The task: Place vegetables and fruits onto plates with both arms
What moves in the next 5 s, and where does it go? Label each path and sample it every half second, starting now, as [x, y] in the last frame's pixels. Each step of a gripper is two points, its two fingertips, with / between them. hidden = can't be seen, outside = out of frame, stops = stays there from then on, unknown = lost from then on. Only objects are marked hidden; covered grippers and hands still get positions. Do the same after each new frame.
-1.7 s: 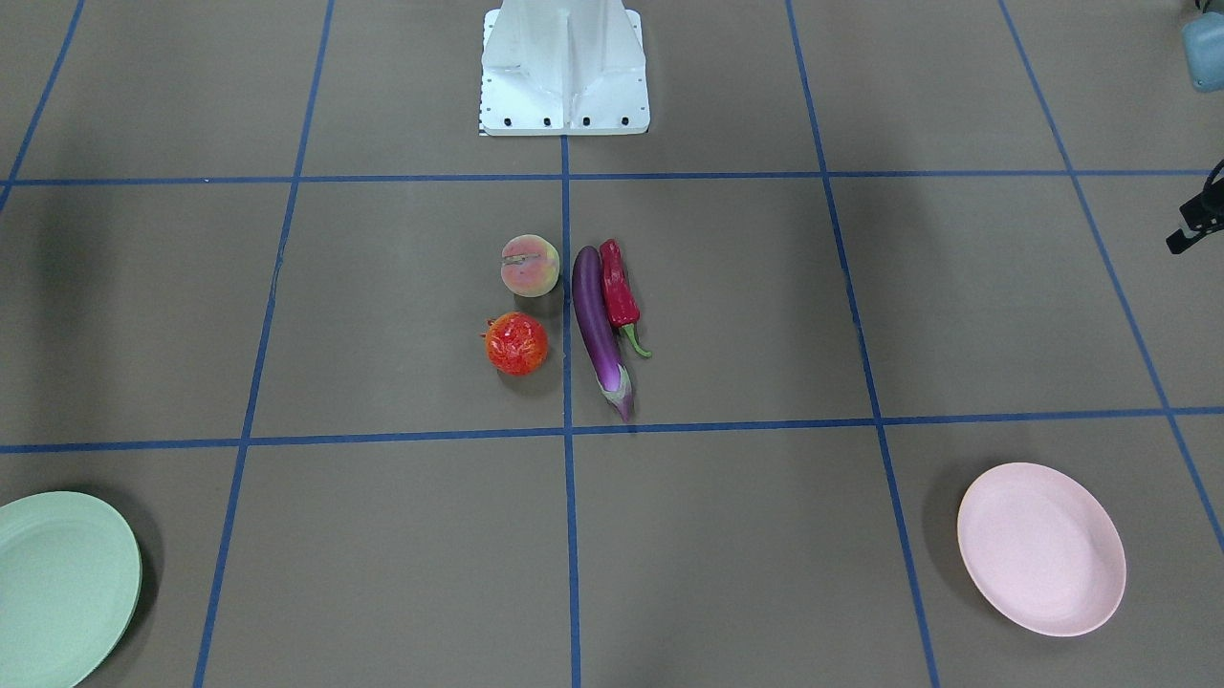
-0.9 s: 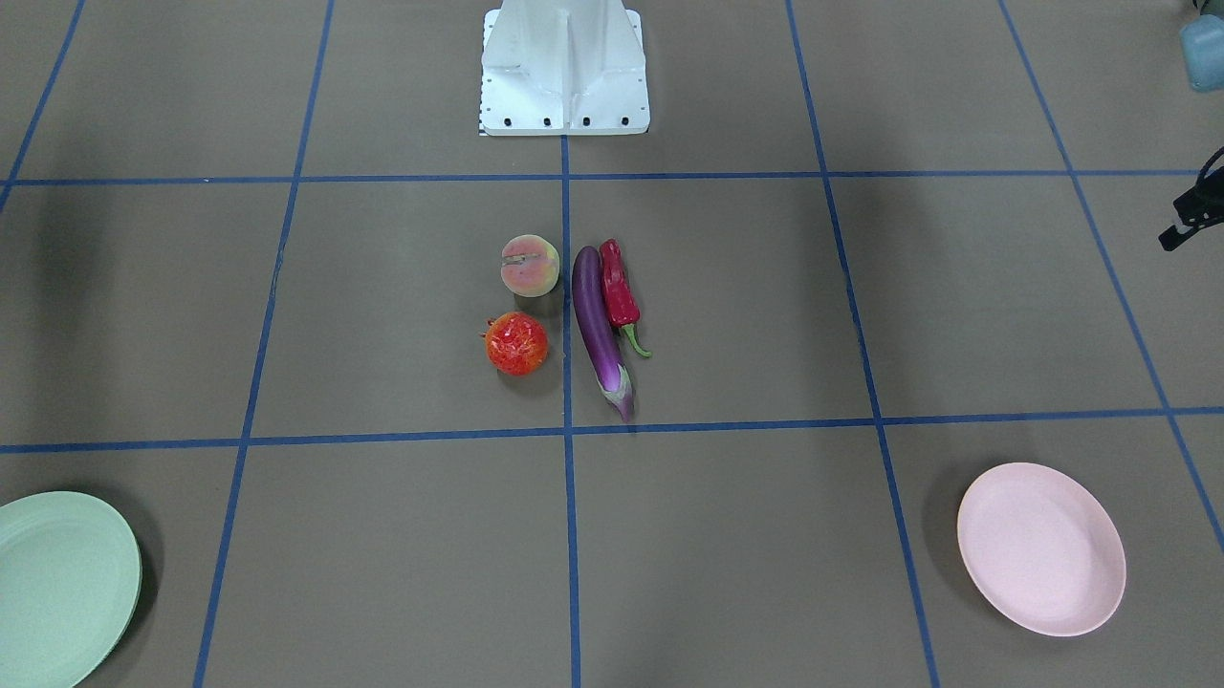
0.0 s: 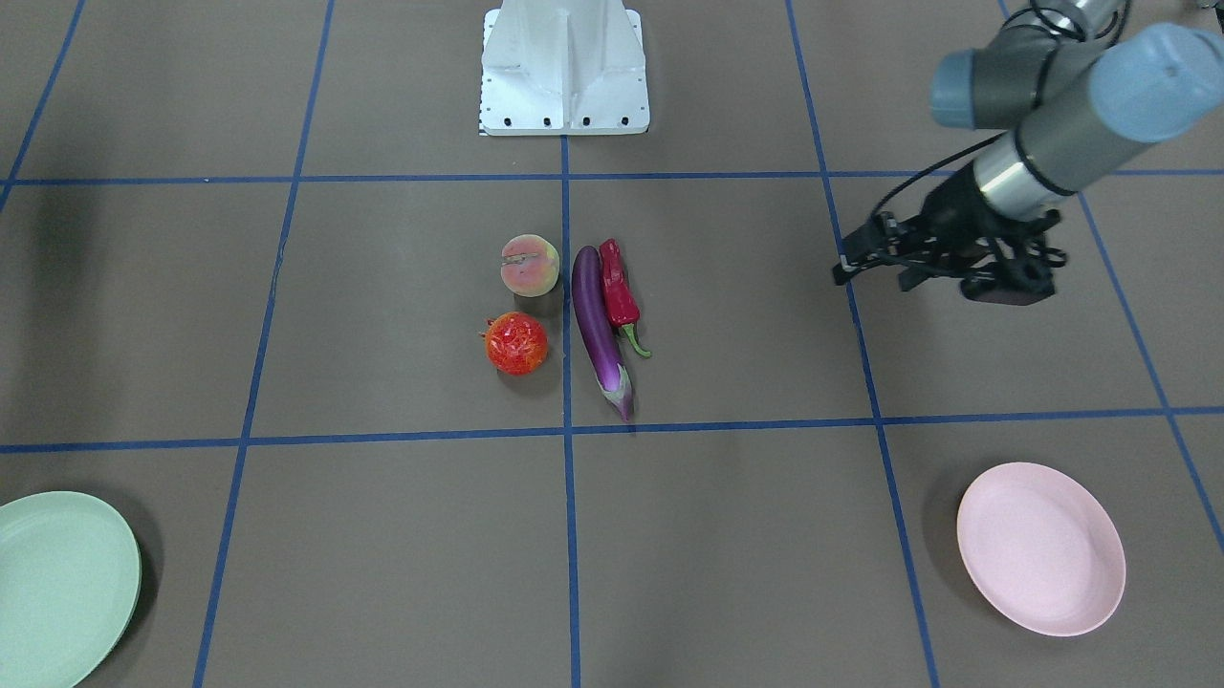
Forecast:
purple eggplant: [599, 331] [599, 331] [599, 331] [599, 331] [599, 331] [601, 325] [612, 296] [748, 376] [917, 464] [1080, 529] [1076, 548]
robot's left gripper: [903, 287]/[843, 280] [698, 303]/[630, 304] [636, 325]/[568, 329] [633, 347]/[568, 351] [622, 354]/[577, 358] [608, 350]/[582, 352] [619, 317]/[592, 321] [748, 383]/[720, 389] [954, 513]/[928, 526] [1102, 543]/[1079, 559] [1132, 556]/[1108, 574]
robot's right gripper: outside outside outside outside outside outside outside [0, 291]/outside [29, 295]/outside [51, 305]/outside [64, 312]/outside

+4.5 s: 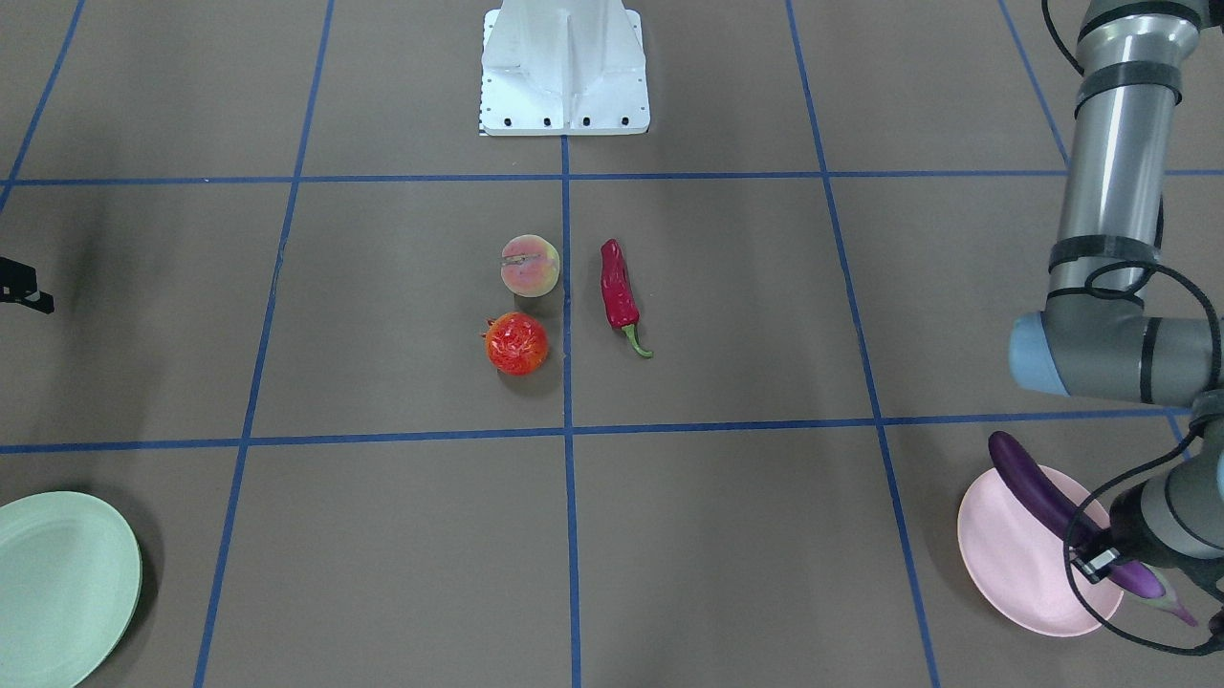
purple eggplant: [1081, 527] [1076, 547] [1071, 566] [1071, 571] stops
robot's left gripper: [1097, 542]/[1074, 558] [1130, 555]/[1107, 573] [1142, 557]/[1090, 601] [1000, 508]/[937, 548] [837, 409]/[775, 445] [810, 388]/[749, 422] [806, 386]/[745, 420] stops
robot's right gripper: [50, 305]/outside [63, 312]/outside [109, 314]/[38, 335] [254, 295]/[190, 309] [427, 284]/[363, 291] [508, 306]/[445, 303] [531, 332]/[468, 325] [535, 338]/[472, 330] [539, 342]/[476, 334] [543, 345]/[480, 337] [542, 352]/[484, 344]

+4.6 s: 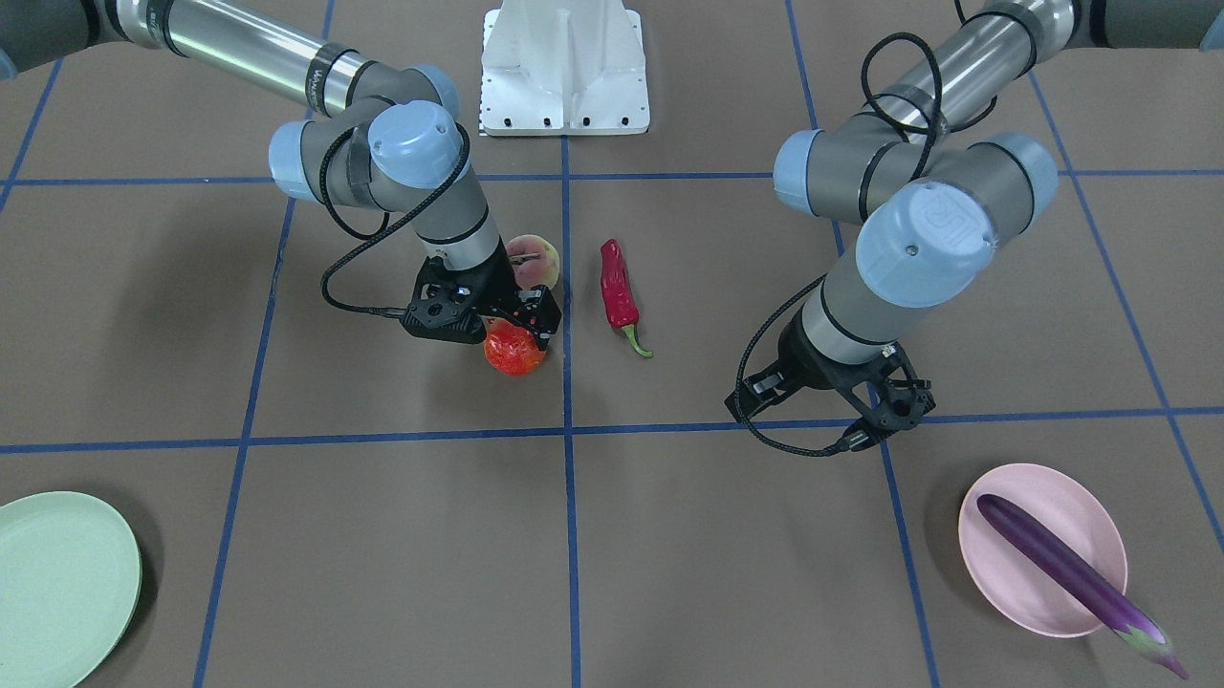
red chili pepper: [620, 292] [620, 292] [620, 292] [620, 292] [624, 296] [643, 312] [662, 328] [788, 382] [922, 438] [1052, 490] [1081, 517]
red pomegranate: [514, 344] [491, 357] [467, 369] [349, 436] [192, 522] [116, 546] [40, 571] [18, 575] stops
robot's left gripper: [801, 382]/[740, 416] [794, 378]/[734, 411] [732, 341]/[673, 372] [670, 300]/[612, 323] [643, 277]/[590, 295] [623, 284]/[602, 291] [646, 312]/[627, 319] [768, 371]/[748, 379] [945, 435]/[927, 447] [1057, 481]/[1042, 497] [1090, 512]/[1076, 530]
robot's right gripper: [542, 346]/[480, 338] [541, 353]/[488, 347] [528, 359]/[475, 352] [394, 438]/[339, 423] [217, 539]/[157, 518] [120, 576]/[56, 553] [53, 595]/outside [47, 589]/outside [76, 579]/outside [141, 531]/[66, 506] [183, 509]/[111, 483]

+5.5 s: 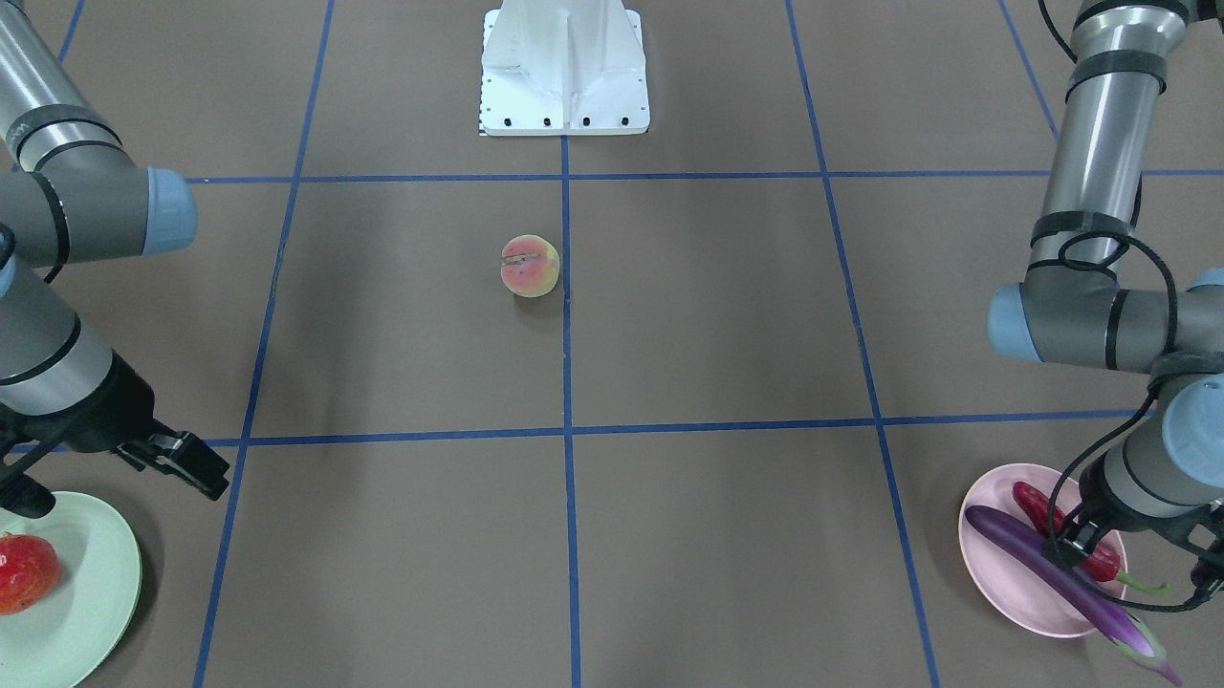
pink-yellow peach: [530, 266] [530, 266] [530, 266] [530, 266] [530, 266] [530, 266] [531, 268] [520, 277] [433, 332] [341, 390] [200, 496]
robot's left gripper: [1094, 498]/[1051, 550] [1070, 478]/[1023, 530] [1060, 448]/[1011, 497] [1060, 445]/[1011, 494] [1057, 442]/[1007, 491] [1054, 437]/[1004, 485] [1053, 437]/[1003, 484] [1049, 437]/[998, 483] [1045, 432]/[993, 479] [1009, 412]/[957, 458] [950, 394]/[898, 439]
robot's right gripper: [219, 489]/[150, 463] [361, 359]/[301, 340] [473, 260]/[414, 244] [536, 239]/[481, 219] [557, 254]/[508, 228] [551, 266]/[505, 239] [550, 271]/[507, 246] [550, 271]/[511, 250] [520, 289]/[481, 266] [358, 397]/[312, 370] [157, 561]/[102, 530]

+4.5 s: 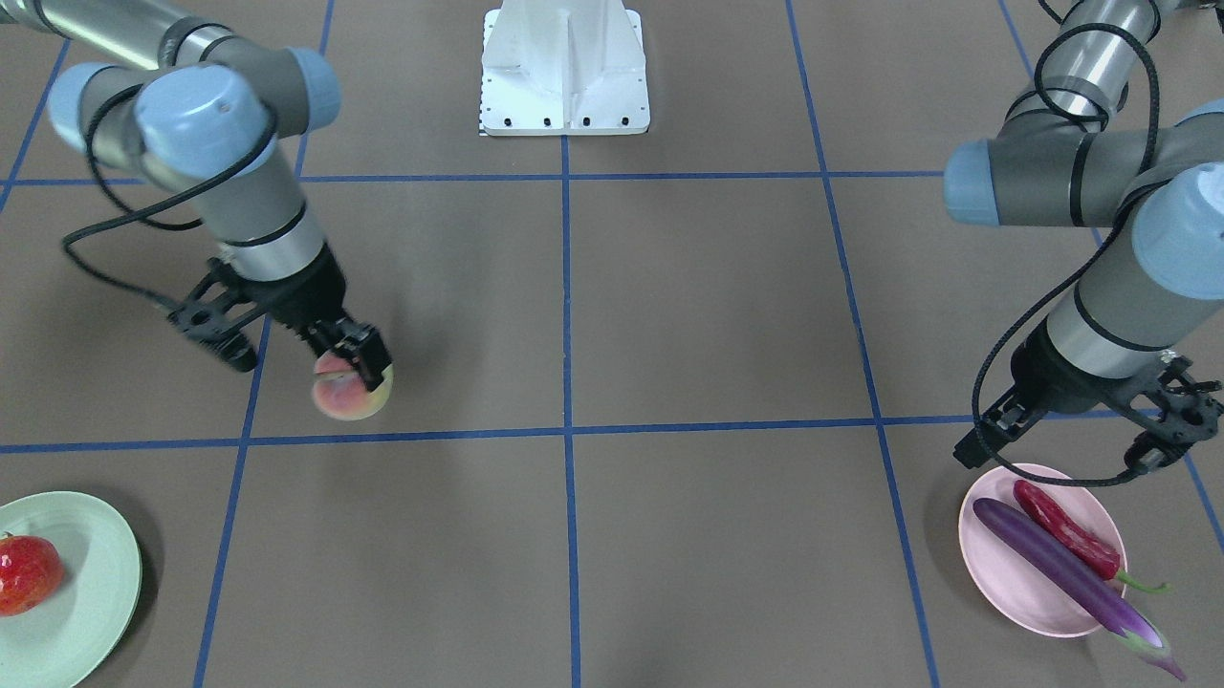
pink-yellow peach: [352, 382] [211, 488] [70, 594] [16, 642] [21, 643] [28, 638] [35, 633] stops
robot's left gripper: [1014, 413]/[962, 459] [953, 395]/[901, 440] [930, 389]/[878, 432] [925, 387]/[872, 430] [923, 385]/[870, 427] [972, 357]/[905, 381] [1101, 304]/[1026, 308] outside/[1149, 242] outside/[1169, 215] outside/[1177, 214] outside/[1187, 217]
robot's right gripper: [375, 384]/[330, 358] [169, 553]/[114, 522] [60, 624]/[3, 592] [55, 639]/outside [55, 639]/outside [1, 557]/outside outside outside outside outside outside

